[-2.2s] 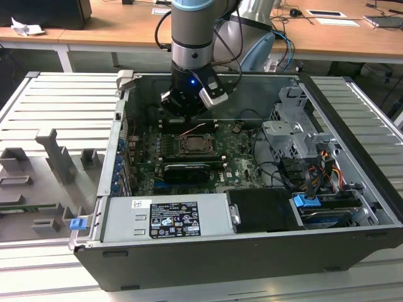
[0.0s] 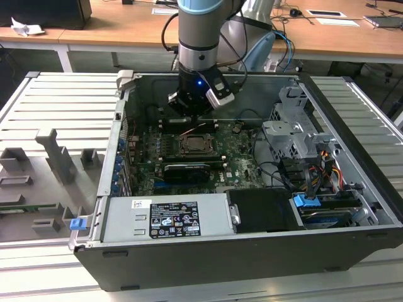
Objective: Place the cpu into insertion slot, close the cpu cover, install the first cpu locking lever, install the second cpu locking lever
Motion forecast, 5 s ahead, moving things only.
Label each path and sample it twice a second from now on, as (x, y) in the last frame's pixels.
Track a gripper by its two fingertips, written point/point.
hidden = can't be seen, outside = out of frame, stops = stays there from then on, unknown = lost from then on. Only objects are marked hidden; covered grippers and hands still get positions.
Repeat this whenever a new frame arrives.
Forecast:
gripper: (194, 128)/(193, 128) (196, 128)/(196, 128) (198, 128)/(198, 128) (199, 130)/(198, 130) (199, 131)/(199, 131) stops

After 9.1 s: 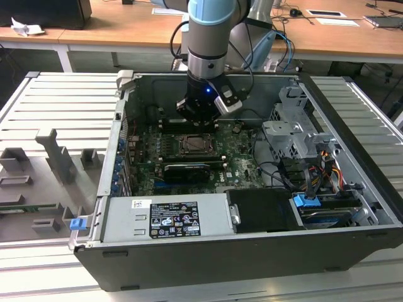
gripper: (200, 133)/(200, 133) (200, 134)/(200, 134) (201, 135)/(200, 135) (201, 136)/(201, 136) (201, 138)/(201, 138) (202, 137)/(202, 137) (202, 133)/(202, 133) (203, 136)/(202, 136) (203, 138)/(203, 138) (202, 138)/(202, 138) (203, 142)/(202, 142)

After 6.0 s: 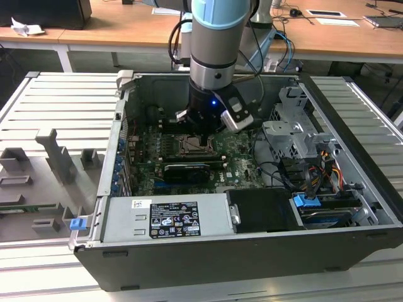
metal CPU locking lever: (196, 147) (196, 148) (196, 150) (195, 152) (195, 153) (194, 154) stops
gripper: (203, 146)/(203, 146) (201, 148)/(200, 148) (193, 149)/(193, 149) (189, 152)/(189, 152) (185, 152)/(185, 152) (183, 153)/(183, 153) (181, 155)/(181, 155) (180, 156)/(180, 156) stops

